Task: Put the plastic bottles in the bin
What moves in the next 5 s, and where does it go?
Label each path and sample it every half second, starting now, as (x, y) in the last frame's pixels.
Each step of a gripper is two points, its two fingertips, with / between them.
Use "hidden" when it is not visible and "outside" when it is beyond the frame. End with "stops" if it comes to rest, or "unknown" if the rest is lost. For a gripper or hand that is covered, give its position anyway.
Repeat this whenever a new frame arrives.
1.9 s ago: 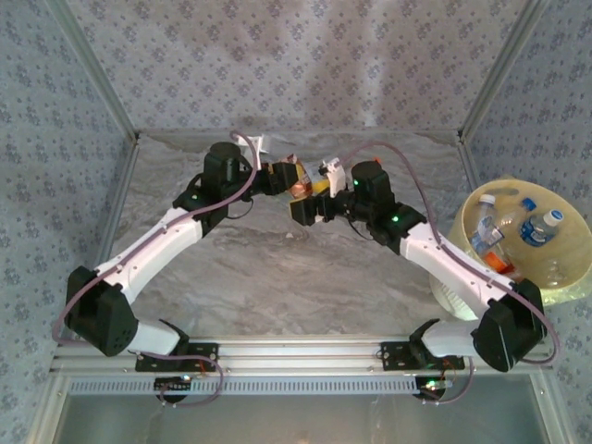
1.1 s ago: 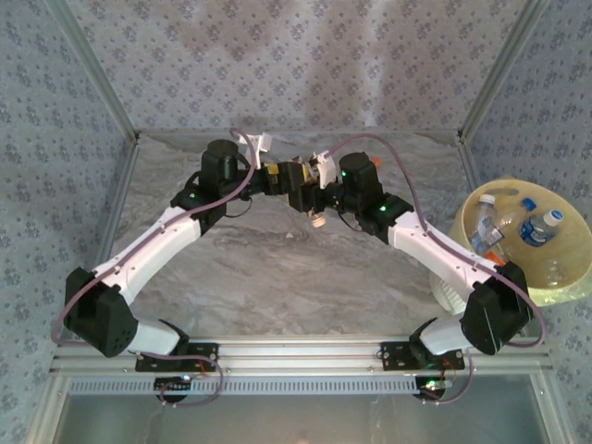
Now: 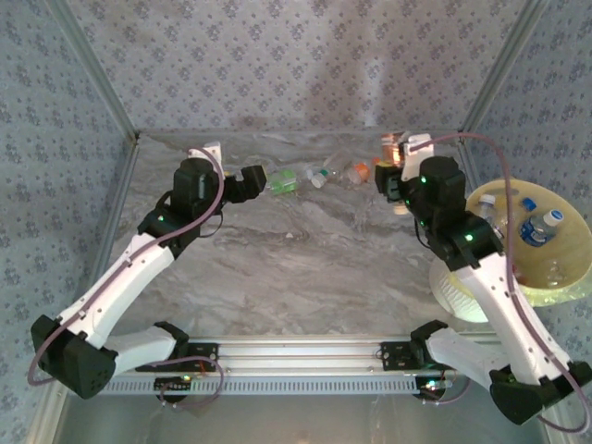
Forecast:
bottle with red-brown label: (395, 170) (479, 194) hidden hidden hidden (508, 261) stops
bottle with orange cap: (359, 173) (359, 173) (359, 173) (359, 173) (359, 173) (359, 173) (359, 173) (357, 172) (366, 174) (379, 173) (408, 158)
robot's left gripper: (229, 175)/(259, 170) (234, 175)/(263, 167) (235, 178)/(262, 167) (236, 180)/(262, 168) (234, 183)/(260, 170) (229, 199)/(256, 187) (224, 200)/(252, 189) (217, 203)/(246, 191) (217, 203)/(246, 192) (219, 207)/(247, 195) (226, 204)/(253, 192)
robot's right gripper: (383, 165)/(403, 161) (468, 193)/(494, 197) (542, 226)/(567, 238) (544, 224)/(587, 255) (446, 173)/(493, 184) (347, 157)/(381, 164) (360, 152)/(383, 170) (359, 160)/(376, 178) (355, 169)/(367, 181) (360, 171)/(374, 179) (384, 153)/(403, 154)

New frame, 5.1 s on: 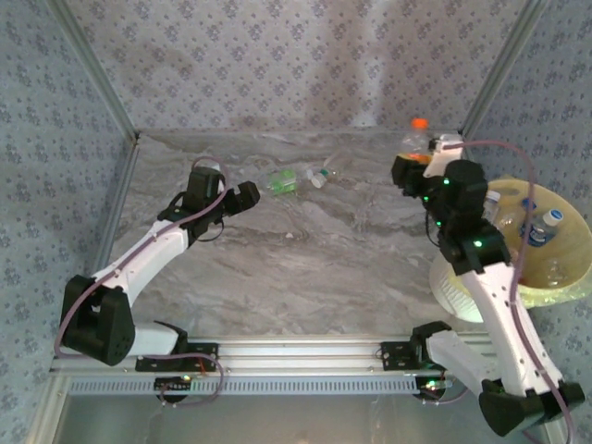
bottle with orange cap: (413, 154) (504, 181) (528, 218) (531, 262) (528, 258) (526, 255) stops
bottle with green label: (288, 180) (288, 180) (288, 180) (288, 180) (288, 180) (288, 180) (288, 180) (287, 180) (291, 179) (312, 177) (323, 175)
robot's left gripper: (227, 204)/(253, 192) (231, 206)/(257, 194) (232, 205)/(258, 192) (238, 196)/(264, 185) (247, 185)/(274, 184) (258, 175)/(280, 192) (265, 168)/(280, 190) (271, 174)/(281, 193) (271, 181)/(279, 193) (286, 171)/(297, 184) (304, 180)/(315, 194)
robot's right gripper: (400, 156)/(421, 157) (487, 181)/(512, 191) (508, 212)/(540, 230) (510, 209)/(554, 238) (467, 188)/(512, 205) (415, 181)/(452, 180) (374, 181)/(405, 173) (348, 185)/(380, 174) (354, 181)/(388, 175) (340, 167)/(365, 179) (326, 160)/(345, 175)

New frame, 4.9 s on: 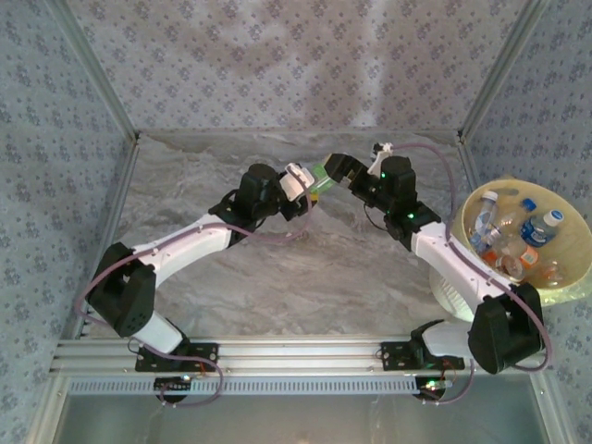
bottle with orange cap: (524, 252) (524, 252) (524, 252) (524, 252) hidden hidden hidden hidden hidden (530, 264) (530, 264)
bottle with green label: (323, 176) (325, 174) (333, 173) (381, 171) (462, 185) (503, 210) (513, 236) (513, 250) stops
robot's left gripper: (304, 180)/(315, 194) (307, 181)/(318, 196) (304, 172)/(324, 196) (293, 169)/(316, 197) (270, 167)/(299, 189) (266, 160)/(298, 176) (266, 159)/(298, 175) (264, 158)/(296, 173) (244, 158)/(277, 164) (240, 171)/(272, 173) (225, 182)/(257, 181)
robot's right gripper: (328, 160)/(347, 174) (323, 160)/(338, 174) (326, 160)/(335, 169) (373, 151)/(390, 155) (463, 157)/(489, 163) (521, 196)/(548, 210) (517, 210)/(540, 229) (533, 209)/(572, 245) (439, 169)/(479, 183) (360, 142)/(397, 145) (330, 142)/(359, 152)

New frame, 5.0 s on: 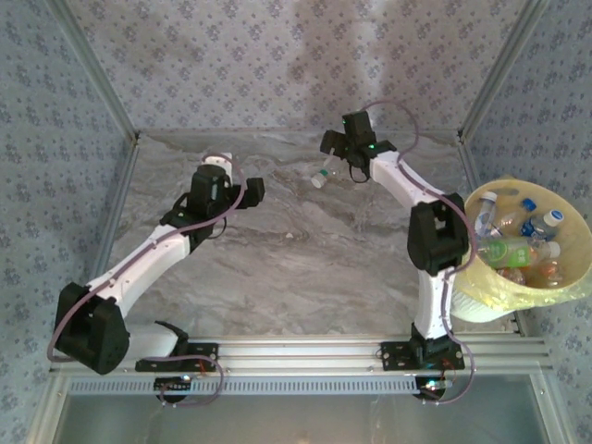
clear bottle with green neck band: (331, 167) (331, 167) (331, 166) (334, 168) (338, 169) (341, 155) (370, 147) (470, 179) (508, 202) (514, 219) (514, 220)
robot's left gripper: (225, 182)/(257, 181) (212, 190)/(245, 188) (203, 194)/(236, 190) (201, 195)/(234, 190) (201, 197)/(233, 191) (216, 198)/(246, 194) (264, 197)/(286, 212) (279, 189)/(300, 207) (287, 184)/(307, 200) stops
robot's right gripper: (330, 142)/(358, 152) (331, 142)/(356, 157) (335, 147)/(359, 161) (336, 153)/(355, 164) (339, 155)/(353, 162) (331, 128)/(349, 131) (357, 111)/(379, 111) (470, 137)/(500, 145) (556, 173)/(577, 194) (546, 176)/(569, 207) (518, 149)/(556, 182)

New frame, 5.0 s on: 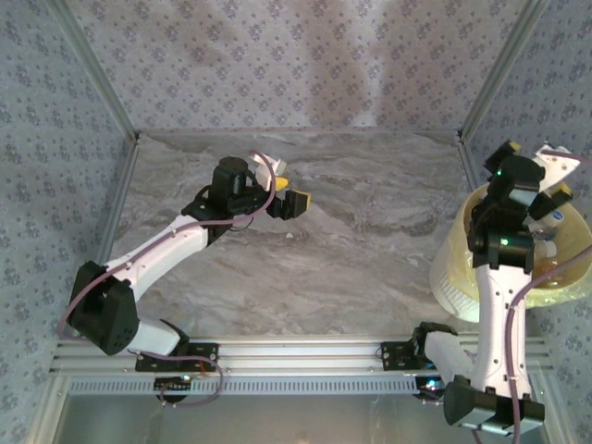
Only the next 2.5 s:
bottle with red-brown label: hidden (509, 272) (511, 273) (514, 274) (516, 275) (521, 277)
bottle with orange cap: (530, 264) (530, 264) (532, 265) (534, 265) (536, 266) (542, 269)
bottle with green label: (513, 253) (513, 253) (516, 253) (518, 254) (520, 254) (525, 257)
robot's left gripper: (288, 183)/(309, 196) (234, 172)/(266, 175) (143, 215)/(176, 201) (154, 221)/(185, 213) (160, 220)/(191, 214) (159, 219)/(190, 212)
robot's right gripper: (520, 150)/(557, 183) (381, 140)/(422, 134) (354, 191)/(386, 182) (378, 211)/(408, 207) (382, 212)/(411, 209) (385, 214)/(415, 211)

